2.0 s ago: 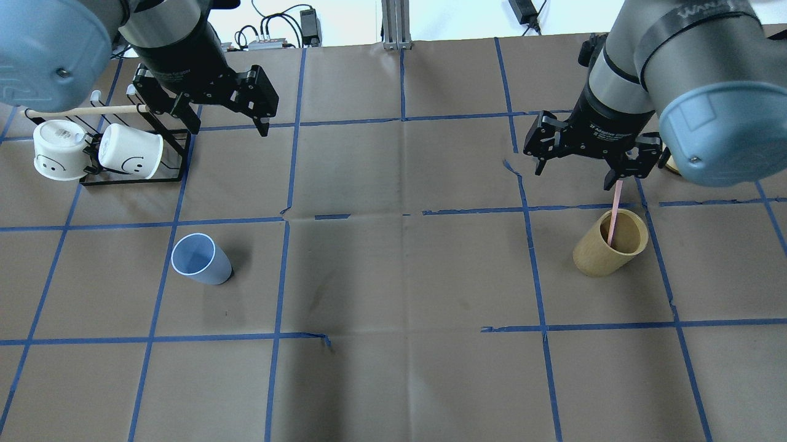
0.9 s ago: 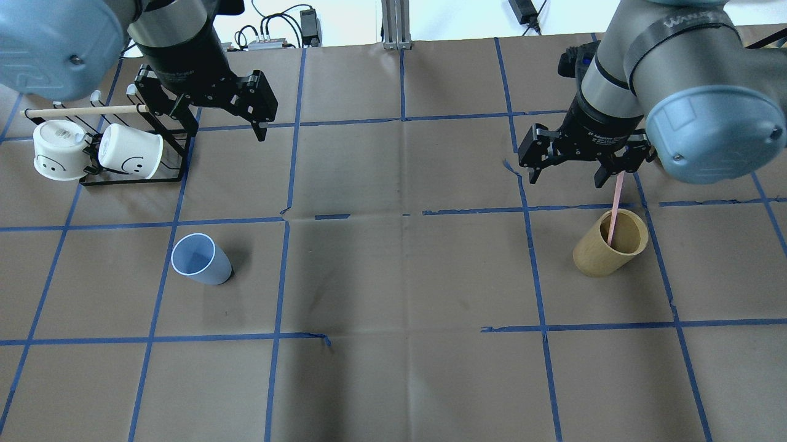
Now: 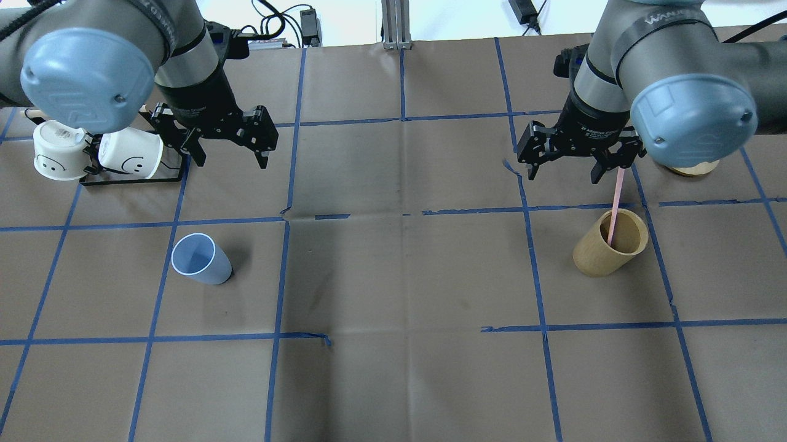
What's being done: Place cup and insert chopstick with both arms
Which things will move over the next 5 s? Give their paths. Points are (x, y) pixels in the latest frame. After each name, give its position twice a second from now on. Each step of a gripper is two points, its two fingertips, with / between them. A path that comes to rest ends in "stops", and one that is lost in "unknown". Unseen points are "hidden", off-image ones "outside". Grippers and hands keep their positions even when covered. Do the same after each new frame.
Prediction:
light blue cup: (202, 259) (202, 259) (202, 259) (202, 259) (202, 259) (241, 225) (297, 200) (386, 197) (407, 200) stops
robot's left gripper: (194, 177)/(248, 178) (151, 209)/(201, 208) (144, 241)/(190, 240) (154, 254)/(197, 252) (178, 257)/(187, 257) (189, 229)/(191, 228) (278, 204)/(280, 203) (366, 199)/(368, 198) (383, 202)/(385, 202) (370, 202)/(387, 198) (322, 176)/(368, 168)
robot's right gripper: (533, 171)/(590, 175) (548, 176)/(605, 172) (590, 187)/(647, 181) (598, 187)/(654, 180) (596, 193)/(648, 185) (592, 192)/(643, 184) (594, 191)/(638, 184) (601, 194)/(629, 189) (609, 195)/(621, 193) (615, 193)/(620, 192) (630, 160)/(636, 159)

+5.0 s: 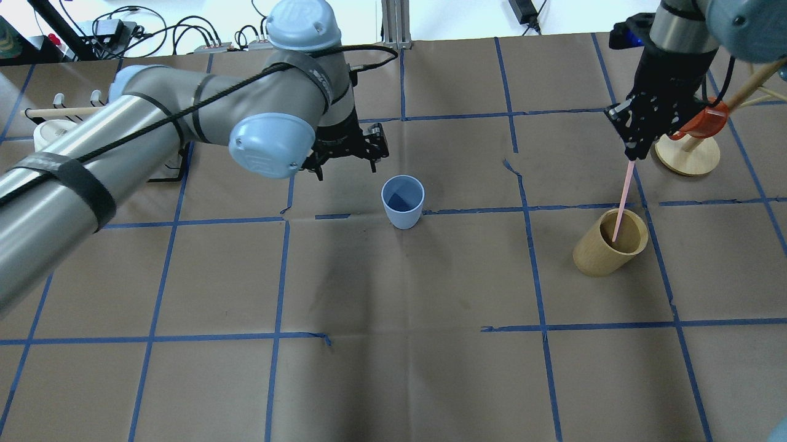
pink chopstick: (623, 198) (619, 160) (529, 138) (456, 132) (423, 146) (413, 156) (413, 165) (413, 171) stops
robot's left gripper: (322, 176)/(368, 168) (234, 153)/(290, 149) (188, 141)/(252, 139) (175, 143)/(242, 141) stops
robot's right gripper: (630, 160)/(636, 159) (619, 100)/(624, 100) (540, 88)/(546, 89) (452, 93)/(458, 95) (424, 111)/(429, 113) (409, 129)/(414, 130) (411, 138)/(416, 139) (409, 137)/(426, 141) (415, 125)/(460, 132) (449, 136)/(501, 135) (502, 162)/(569, 158)

